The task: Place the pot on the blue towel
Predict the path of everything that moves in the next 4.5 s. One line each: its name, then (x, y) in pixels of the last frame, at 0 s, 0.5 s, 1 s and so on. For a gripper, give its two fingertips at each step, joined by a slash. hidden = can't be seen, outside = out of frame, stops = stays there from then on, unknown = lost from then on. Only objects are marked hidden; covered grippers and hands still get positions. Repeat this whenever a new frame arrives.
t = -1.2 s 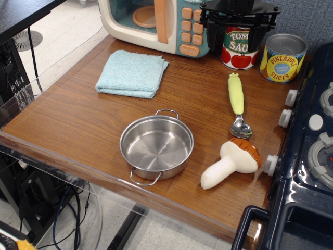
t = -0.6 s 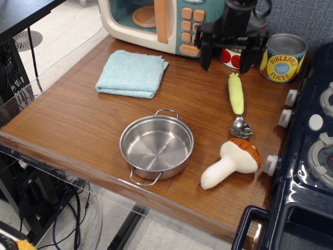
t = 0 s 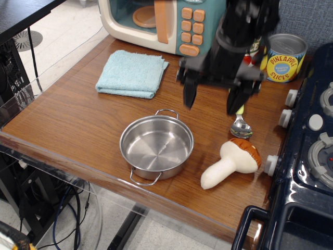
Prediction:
small steel pot: (157, 147) (156, 147) (154, 147) (151, 144) (149, 127) (144, 94) (141, 66) (141, 62) (135, 64) (133, 66)
black robot gripper: (188, 108)/(231, 115) (172, 140)/(209, 146) (175, 150)/(197, 154) (178, 155)/(187, 157) (177, 139)/(186, 143) (172, 105)/(181, 108) (167, 73)/(176, 77) (164, 68)/(171, 71) (155, 70)/(164, 73) (149, 73)/(163, 77)

